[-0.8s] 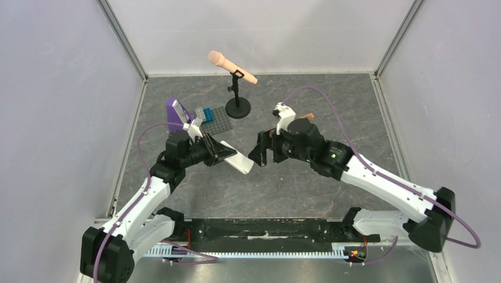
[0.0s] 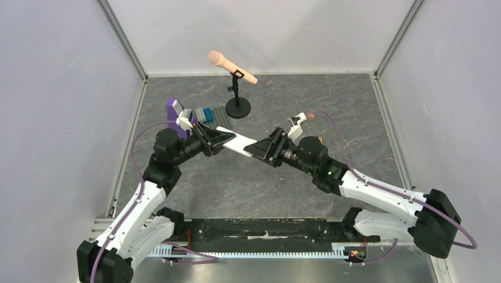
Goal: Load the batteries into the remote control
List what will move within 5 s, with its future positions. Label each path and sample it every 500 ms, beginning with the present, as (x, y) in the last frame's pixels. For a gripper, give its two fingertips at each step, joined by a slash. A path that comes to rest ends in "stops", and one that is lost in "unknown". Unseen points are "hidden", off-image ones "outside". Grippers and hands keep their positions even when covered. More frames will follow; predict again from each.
white remote control: (236, 142) (236, 141) (235, 140) (234, 139) (232, 139) (236, 149) (236, 156) (236, 159) (235, 157) (234, 155) hidden
robot's left gripper: (234, 137)/(235, 135) (234, 134)/(234, 132) (234, 134)/(234, 132) (233, 130)/(232, 128) (230, 125)/(230, 124) (237, 141)/(237, 140) (239, 150)/(239, 150) (240, 153)/(240, 154) (239, 152)/(239, 153) (232, 149)/(238, 150) (216, 154)/(228, 152)
robot's right gripper: (245, 147)/(252, 153) (247, 145)/(249, 149) (248, 146)/(248, 148) (244, 143)/(245, 144) (238, 140)/(239, 141) (250, 142)/(256, 144) (245, 166)/(248, 151) (247, 175)/(247, 165) (244, 171)/(244, 170) (248, 164)/(249, 162) (300, 157)/(303, 156)

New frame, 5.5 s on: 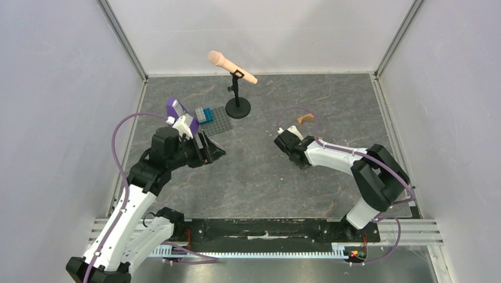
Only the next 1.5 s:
robot's left gripper: (211, 156)/(224, 152) (206, 156)/(221, 151) (185, 160)/(201, 152) (170, 165)/(186, 157)
robot's right gripper: (311, 161)/(314, 160) (295, 165)/(308, 158) (326, 135)/(354, 134) (370, 135)/(398, 144)

